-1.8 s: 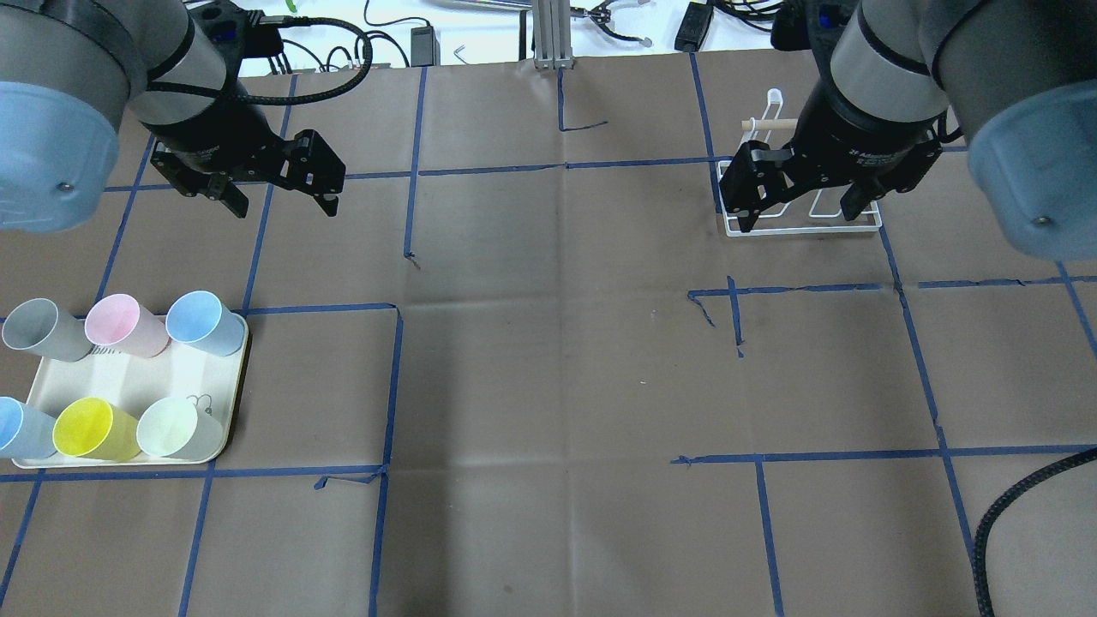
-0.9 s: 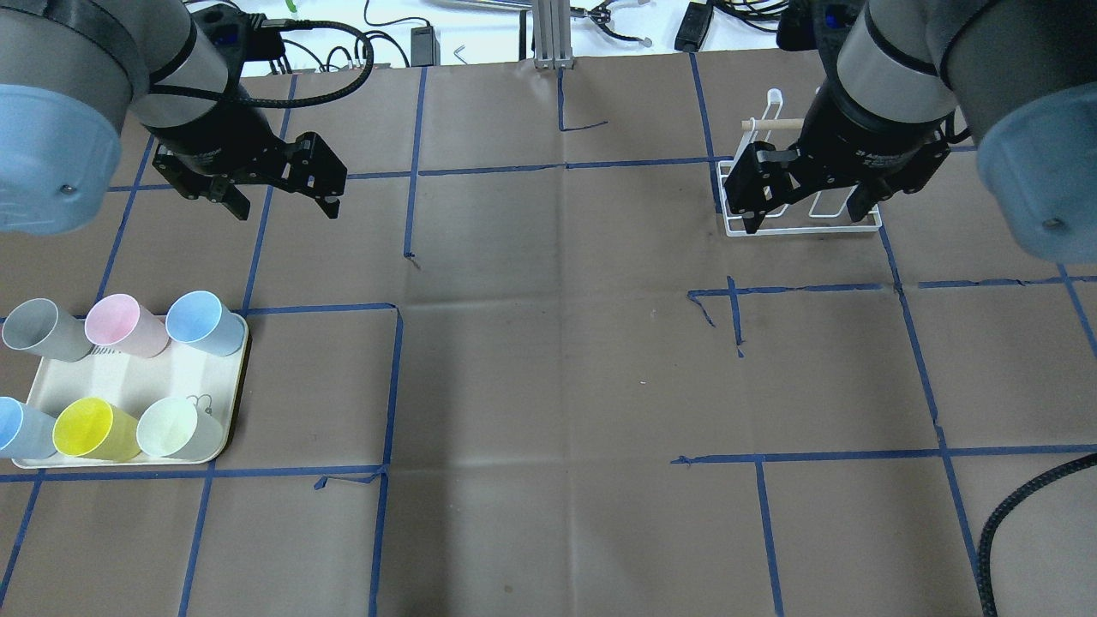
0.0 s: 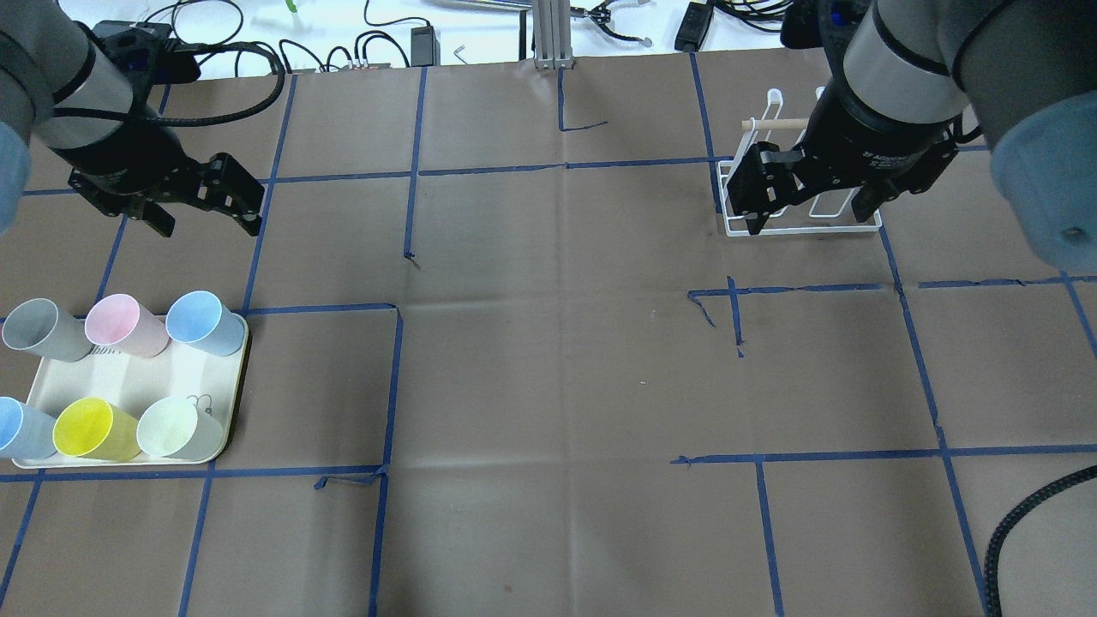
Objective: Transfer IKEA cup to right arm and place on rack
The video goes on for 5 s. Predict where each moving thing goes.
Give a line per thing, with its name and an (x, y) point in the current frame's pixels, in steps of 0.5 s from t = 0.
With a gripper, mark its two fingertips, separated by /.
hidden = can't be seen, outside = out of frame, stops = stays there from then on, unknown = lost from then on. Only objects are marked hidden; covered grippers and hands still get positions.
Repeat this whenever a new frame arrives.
light blue cup: (206, 324) (206, 324) (206, 324) (206, 324) (206, 324) (206, 324) (205, 324) (194, 313) (167, 249) (193, 176) (265, 102)
robot's left gripper: (173, 231)/(253, 230) (106, 252)/(182, 250) (121, 247)/(191, 245) (171, 288)/(234, 287) (195, 316)/(255, 315) (200, 323)/(258, 321) (210, 320)/(243, 319) (214, 317)/(215, 317) (183, 249)/(184, 249) (201, 162)/(203, 162) (269, 90)/(271, 89)
robot's right gripper: (754, 226)/(850, 215) (757, 213)/(856, 201) (758, 206)/(857, 194) (759, 205)/(859, 194) (755, 205)/(855, 194) (709, 180)/(804, 194) (666, 179)/(751, 212) (635, 202)/(698, 250) (625, 219)/(675, 274) stops

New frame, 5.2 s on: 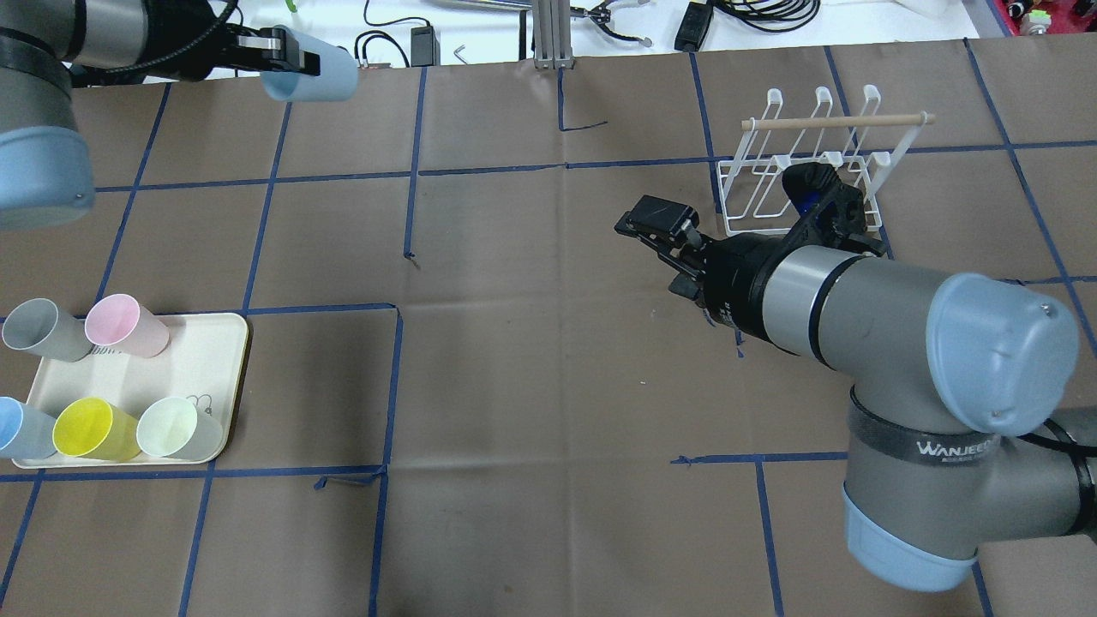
light blue cup: (308, 67) (405, 95) (487, 140) (520, 181) (547, 197) (552, 198) stops
robot's left gripper: (321, 66)/(323, 65) (425, 90)/(426, 90) (491, 160)/(492, 160) (520, 203)/(521, 203) (547, 219)/(548, 220) (554, 220)/(555, 221) stops
robot's right gripper: (624, 223)/(672, 279) (627, 218)/(674, 274) (629, 215)/(676, 272) (637, 185)/(666, 258) (633, 183)/(653, 262) (624, 197)/(643, 274) (613, 176)/(629, 254) (576, 157)/(594, 235) (563, 163)/(581, 239) (555, 166)/(574, 241) (551, 174)/(566, 232)

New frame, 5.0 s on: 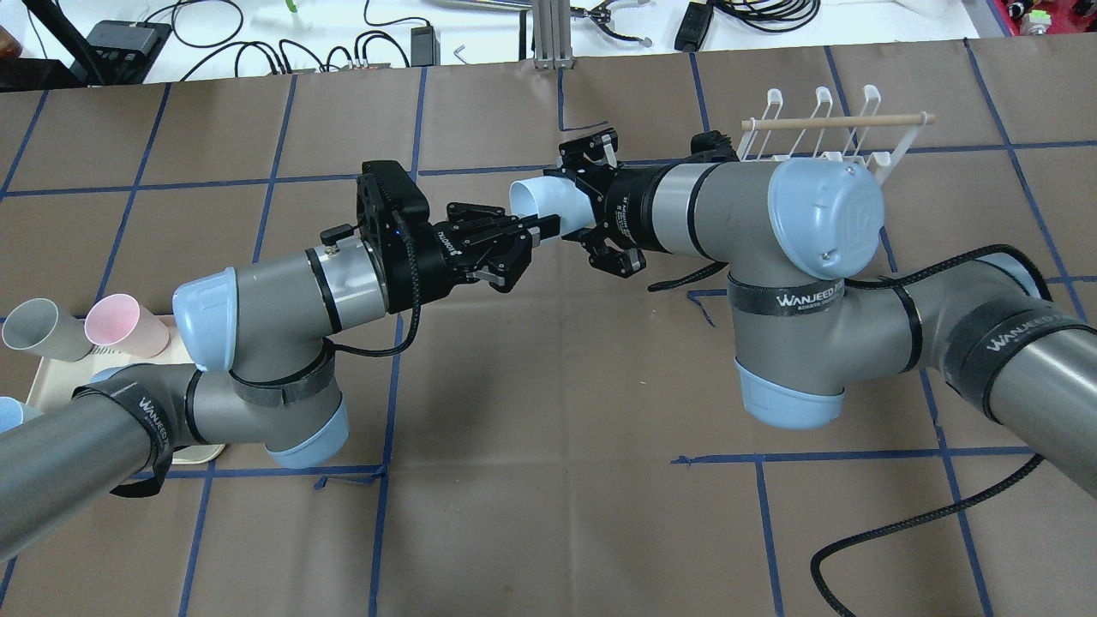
light blue cup: (555, 206) (552, 205) (555, 202) (554, 193) (584, 157) (677, 84) (740, 38) hidden hidden (779, 51) (773, 92)
robot's left gripper: (557, 221)/(559, 222) (551, 211)/(562, 221) (514, 186)/(558, 220) (427, 152)/(477, 173) (353, 148)/(409, 153) (291, 167)/(354, 158) (251, 198)/(321, 181) (205, 268)/(285, 258) (160, 285)/(240, 284) (80, 336)/(157, 337) (92, 385)/(164, 385)
robot's right gripper: (551, 173)/(567, 232) (549, 173)/(564, 229) (549, 170)/(563, 226) (551, 161)/(567, 217) (580, 121)/(606, 169) (664, 47)/(712, 66) outside/(780, 1) outside (768, 6)/(819, 1) (760, 40)/(810, 36) (752, 69)/(805, 65)

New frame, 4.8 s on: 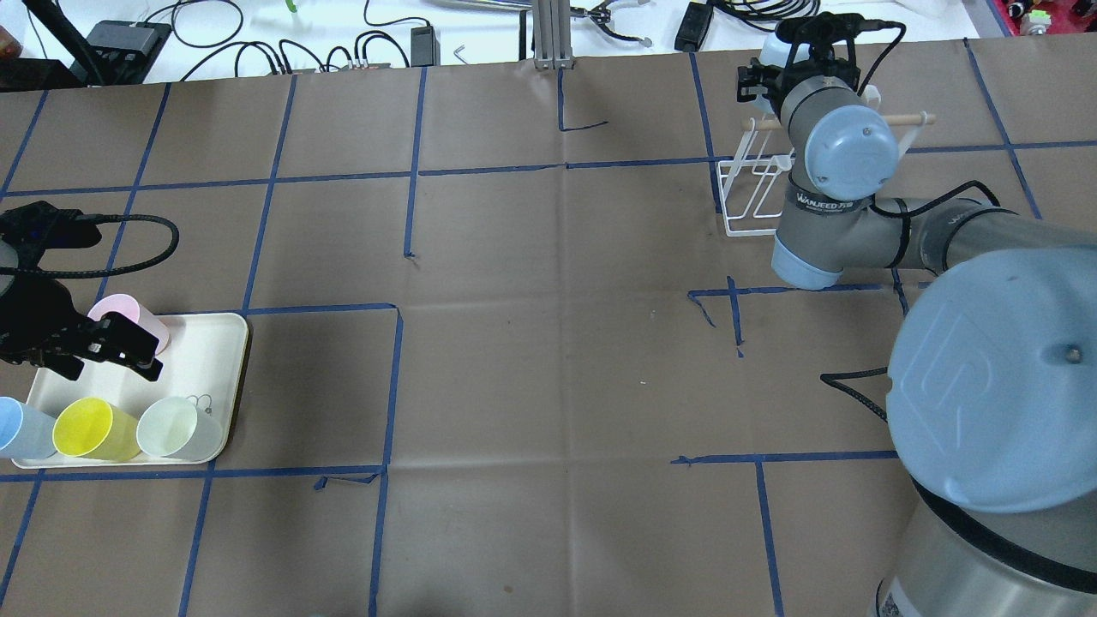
light blue cup: (776, 79) (767, 115) stops
white cup: (180, 428) (180, 428) (180, 428) (180, 428) (176, 426) (169, 406) (155, 312) (141, 218) (191, 124) (278, 31) (375, 53)
robot's left gripper: (83, 371)/(156, 371) (125, 403)/(193, 402) (162, 420)/(226, 420) (164, 422)/(226, 423) (184, 429)/(207, 429) (185, 418)/(186, 418) (139, 347)/(140, 347) (116, 225)/(117, 225) (183, 96)/(184, 96) (267, 29)/(268, 30) (387, 50)/(388, 51)
robot's right gripper: (757, 63)/(805, 59) (744, 70)/(809, 65) (753, 27)/(824, 21) outside (614, 10)/(673, 52) (556, 75)/(586, 139) (553, 71)/(579, 140) (555, 69)/(580, 138) (559, 66)/(584, 135) (568, 66)/(593, 135) (584, 96)/(607, 162)

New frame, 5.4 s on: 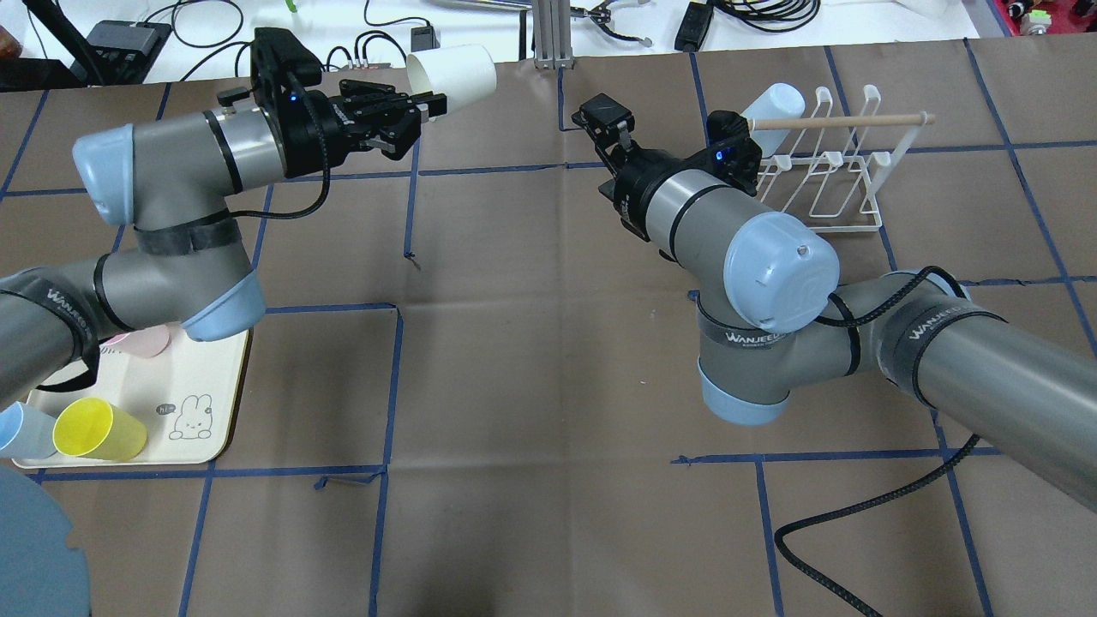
white cup: (451, 77) (479, 94) (507, 111) (525, 122) stops
robot's left gripper: (444, 99)/(445, 100) (494, 135)/(495, 135) (517, 143)/(518, 144) (525, 150)/(526, 151) stops
robot's right gripper: (583, 116)/(605, 182) (574, 105)/(583, 179) (540, 105)/(552, 177) (513, 114)/(532, 183) (504, 117)/(525, 186) (517, 111)/(536, 180) (523, 99)/(540, 169) (519, 86)/(536, 156) (519, 93)/(536, 162) (520, 92)/(537, 161) (527, 89)/(543, 158)

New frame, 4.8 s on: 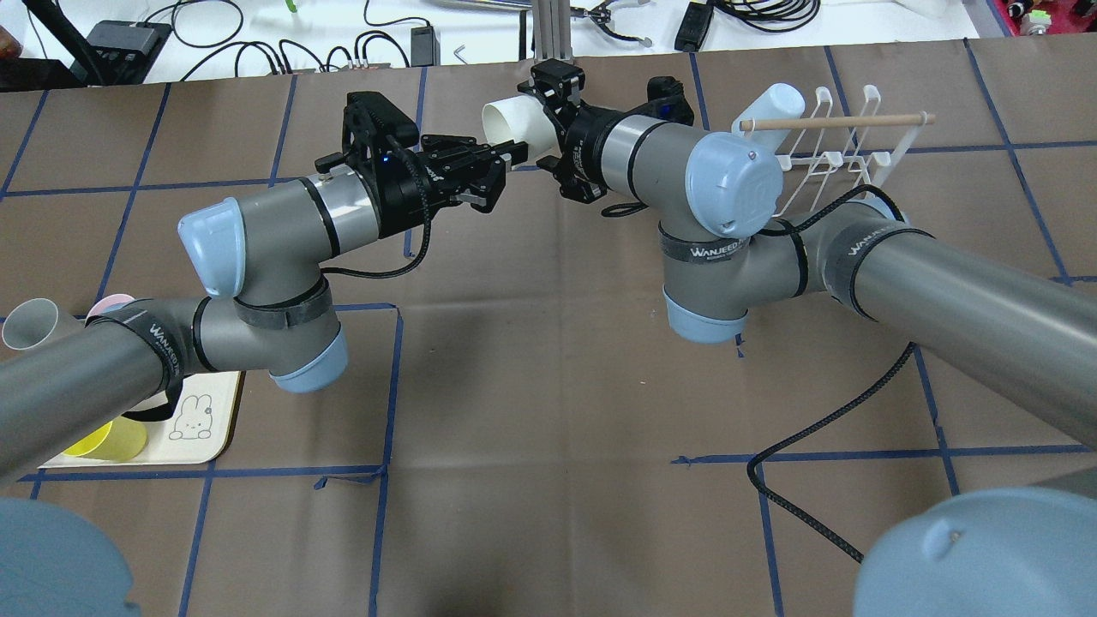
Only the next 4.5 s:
white cup: (523, 125) (523, 126) (523, 128) (523, 128) (533, 119) (592, 86) (704, 47) (838, 28) (890, 28) (895, 38)
robot's left gripper: (525, 148)/(525, 149) (525, 149)/(526, 150) (525, 148)/(526, 148) (508, 134)/(531, 150) (459, 121)/(506, 152) (382, 115)/(431, 140) (319, 69)/(375, 76) (260, 101)/(323, 95) (237, 140)/(313, 132) (244, 174)/(326, 167)
robot's right gripper: (526, 89)/(542, 158) (525, 92)/(539, 154) (523, 97)/(535, 147) (523, 96)/(535, 146) (531, 89)/(542, 139) (593, 41)/(603, 92) (697, 4)/(729, 37) outside outside (863, 20)/(913, 7)

